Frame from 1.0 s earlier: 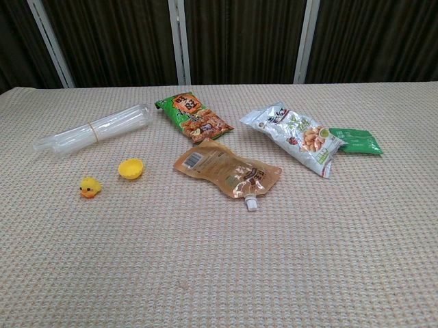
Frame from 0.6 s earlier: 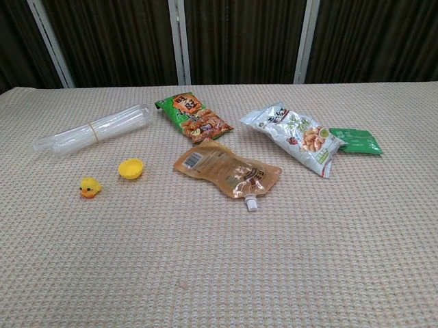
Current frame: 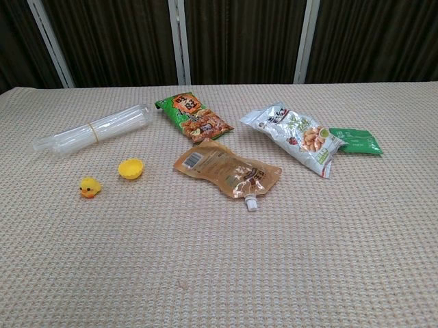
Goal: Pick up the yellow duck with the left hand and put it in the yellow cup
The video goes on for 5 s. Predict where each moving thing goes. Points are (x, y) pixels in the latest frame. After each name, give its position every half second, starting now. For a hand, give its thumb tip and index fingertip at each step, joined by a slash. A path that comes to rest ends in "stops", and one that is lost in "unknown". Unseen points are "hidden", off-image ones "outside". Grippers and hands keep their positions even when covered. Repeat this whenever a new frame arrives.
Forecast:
yellow rubber duck: (90, 187) (90, 187) (90, 187) (90, 187) (91, 188) (99, 179) (118, 166) (129, 162) stops
left robot hand: outside outside (55, 188)/(73, 156) (71, 192)/(83, 168) (84, 196)/(93, 178) (97, 187)/(104, 172) (116, 174)/(122, 159) (127, 169)/(134, 152) (127, 166)/(136, 146) (103, 152)/(113, 123) (18, 103)/(14, 72)

